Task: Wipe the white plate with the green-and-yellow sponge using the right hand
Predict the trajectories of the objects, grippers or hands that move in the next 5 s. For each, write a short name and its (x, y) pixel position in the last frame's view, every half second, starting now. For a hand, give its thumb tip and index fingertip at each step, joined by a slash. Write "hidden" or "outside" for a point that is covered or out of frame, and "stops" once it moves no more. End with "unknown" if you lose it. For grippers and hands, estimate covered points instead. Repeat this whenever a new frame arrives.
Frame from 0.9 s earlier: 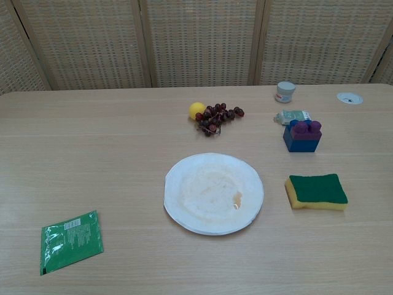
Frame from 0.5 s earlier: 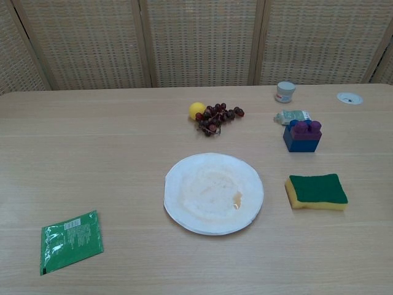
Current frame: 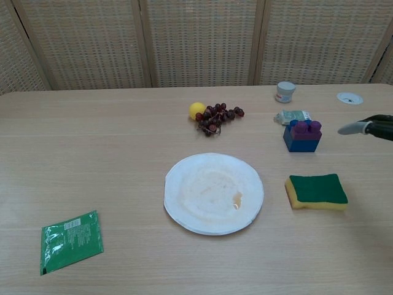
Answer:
green-and-yellow sponge: (316, 192) (316, 192) (316, 192) (313, 190) (289, 181) (248, 177) (230, 182) (219, 188) (223, 196) (228, 200) (220, 183)
white plate: (214, 194) (214, 194) (214, 194) (214, 194) (214, 194) (214, 194) (214, 194) (214, 194) (217, 195) (222, 196) (223, 196)
right robot hand: (392, 200)/(338, 132) (338, 201)/(295, 150) (316, 208)/(278, 164) (303, 205)/(276, 174) (274, 186)/(258, 166) (233, 179)/(219, 158) (216, 184)/(203, 164) (204, 190)/(193, 170) (208, 199)/(196, 180) (212, 205)/(201, 186) (203, 185)/(193, 167)

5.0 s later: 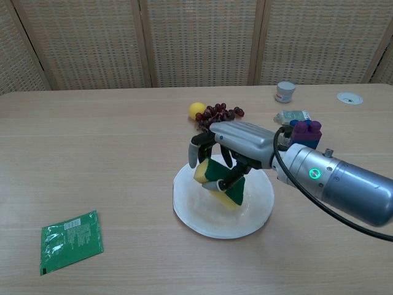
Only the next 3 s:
green-and-yellow sponge: (220, 183) (228, 198) (233, 207) (250, 166) (297, 154) (328, 177) (324, 185)
white plate: (223, 196) (223, 196) (230, 201) (228, 200) stops
right robot hand: (203, 185)/(193, 167) (211, 199)/(202, 184) (214, 213)/(204, 197) (232, 169)/(222, 152) (277, 156)/(267, 140) (320, 188)/(292, 149) (349, 186)/(309, 116)

